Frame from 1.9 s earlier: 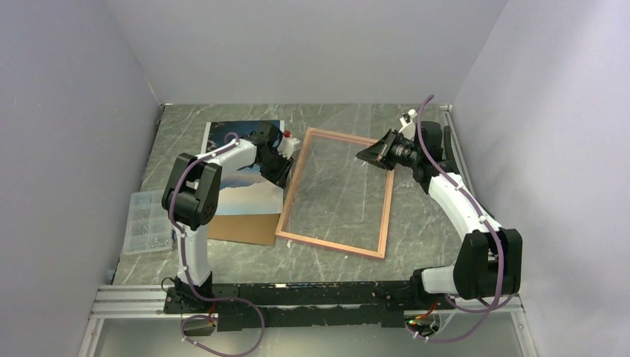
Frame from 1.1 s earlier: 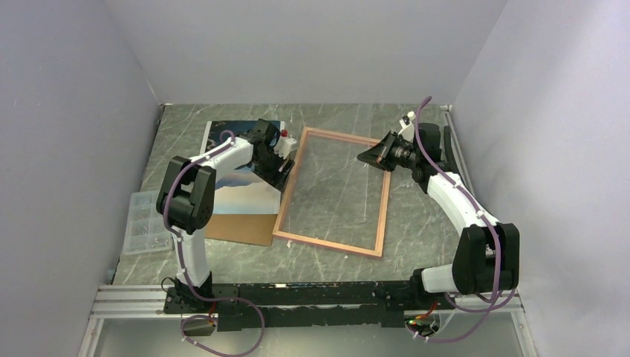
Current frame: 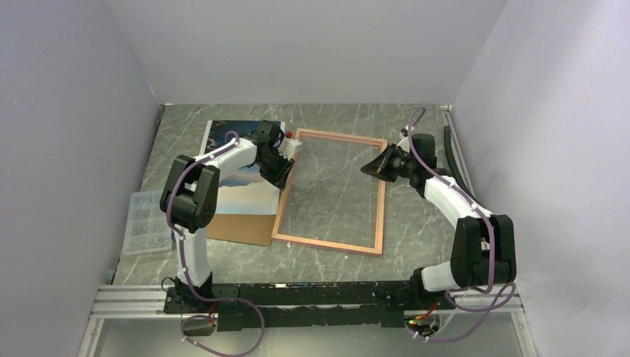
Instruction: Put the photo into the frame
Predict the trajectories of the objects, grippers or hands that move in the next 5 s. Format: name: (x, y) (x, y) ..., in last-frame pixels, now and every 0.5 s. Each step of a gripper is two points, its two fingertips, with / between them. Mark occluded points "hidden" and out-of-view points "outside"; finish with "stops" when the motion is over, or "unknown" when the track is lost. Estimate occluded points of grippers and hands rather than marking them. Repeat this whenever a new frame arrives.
robot's right gripper: (361, 169)/(362, 169) (360, 177)/(364, 180) (357, 181)/(368, 186) (354, 182)/(377, 191) (354, 184)/(377, 194) (358, 182)/(382, 189) (366, 176)/(391, 185) (374, 174)/(398, 185) (380, 175)/(404, 188) (380, 172)/(403, 186) (382, 170)/(405, 185)

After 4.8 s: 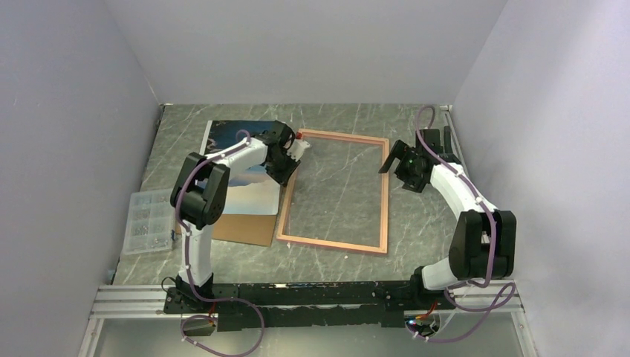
robot's left gripper: (283, 183)/(286, 186) (293, 179)/(297, 182) (194, 133)/(212, 136) (187, 162)/(198, 164) (187, 166)/(197, 168) (188, 166)/(198, 168) (189, 166)/(198, 168) (191, 166)/(199, 169) stops
robot's right gripper: (381, 171)/(403, 186) (379, 167)/(402, 181) (292, 152)/(318, 158) (261, 168)/(286, 172) (262, 190)/(285, 195) (258, 199)/(280, 204) (261, 196)/(279, 204) (260, 198)/(278, 208) (259, 197)/(277, 208) (261, 203)/(281, 214) (264, 207)/(285, 216)

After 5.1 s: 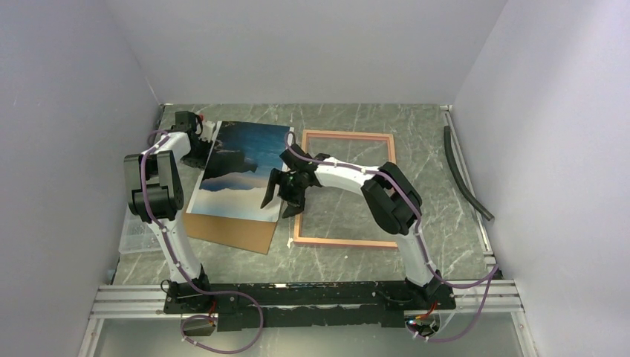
landscape photo with white back: (243, 170) (243, 170) (243, 170) (243, 170) (243, 170) (243, 170) (244, 170) (262, 156) (319, 116) (349, 105) (328, 137)
robot's left gripper: (195, 167)/(203, 169) (195, 167)/(203, 169) (196, 167)/(203, 169) (196, 167)/(203, 169) (196, 167)/(204, 169) (197, 167)/(204, 169) (197, 167)/(204, 169) (195, 168)/(210, 171) (181, 161)/(202, 163) (182, 158)/(203, 161) (190, 158)/(210, 161)
robot's right gripper: (262, 207)/(282, 216) (259, 210)/(279, 219) (259, 210)/(277, 218) (260, 209)/(277, 217) (258, 207)/(276, 215) (259, 206)/(271, 213) (269, 213)/(275, 216) (275, 206)/(275, 206) (302, 151)/(302, 151) (367, 149)/(367, 149) (320, 186)/(320, 186)

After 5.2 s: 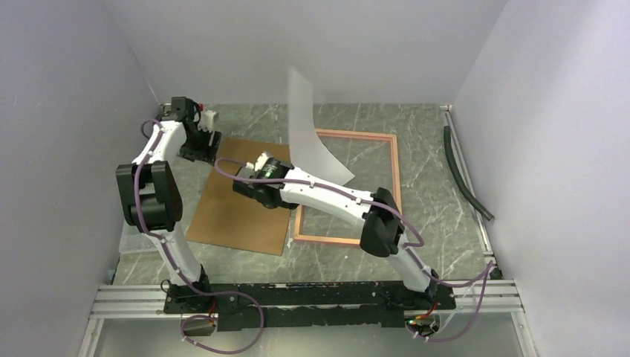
landscape photo with white back: (310, 143) (300, 168) (324, 182) (333, 183) (341, 182) stops
robot's left gripper: (195, 160)/(214, 164) (210, 169)/(227, 174) (235, 167)/(251, 174) (238, 166)/(254, 173) (239, 166)/(255, 173) (241, 168)/(257, 175) (245, 167)/(260, 173) (265, 156)/(278, 162) (271, 155)/(283, 161) (279, 154)/(291, 159) (281, 153)/(292, 158)
robot's right gripper: (309, 193)/(309, 193) (309, 213)/(309, 213) (329, 236)/(329, 235) (316, 227)/(316, 227) (299, 218)/(316, 218) (302, 177)/(324, 179) (357, 133)/(377, 140) (360, 137)/(376, 145) (363, 130)/(377, 138) stops

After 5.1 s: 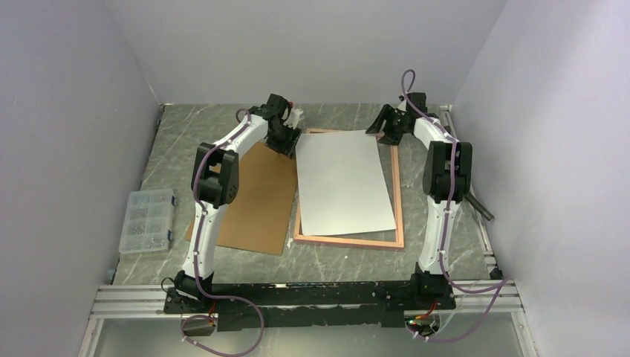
robot's right gripper: (367, 133)/(379, 141) (370, 131)/(381, 139) (370, 134)/(380, 141) (367, 133)/(376, 141) (367, 135)/(376, 143) (371, 137)/(380, 144) (372, 135)/(381, 142) (370, 136)/(378, 144) (366, 134)/(372, 141) (364, 142)/(367, 145) (375, 140)/(376, 140)

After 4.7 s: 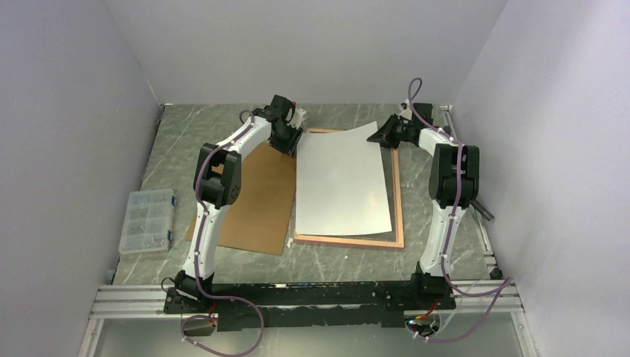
robot's left gripper: (284, 152)/(293, 157) (282, 152)/(291, 157) (282, 153)/(291, 157) (281, 153)/(291, 157) (280, 153)/(291, 159) (263, 151)/(282, 158) (205, 144)/(227, 148) (174, 174)/(192, 178) (172, 175)/(189, 180) (178, 183)/(193, 187) (191, 181)/(204, 184)
robot's right gripper: (368, 140)/(369, 141) (378, 141)/(379, 142) (381, 135)/(382, 135) (377, 142)/(378, 142) (376, 144)/(380, 147) (383, 139)/(402, 152) (316, 141)/(340, 147) (276, 182)/(300, 183) (272, 188)/(297, 189) (271, 190)/(296, 193) (269, 184)/(293, 191)

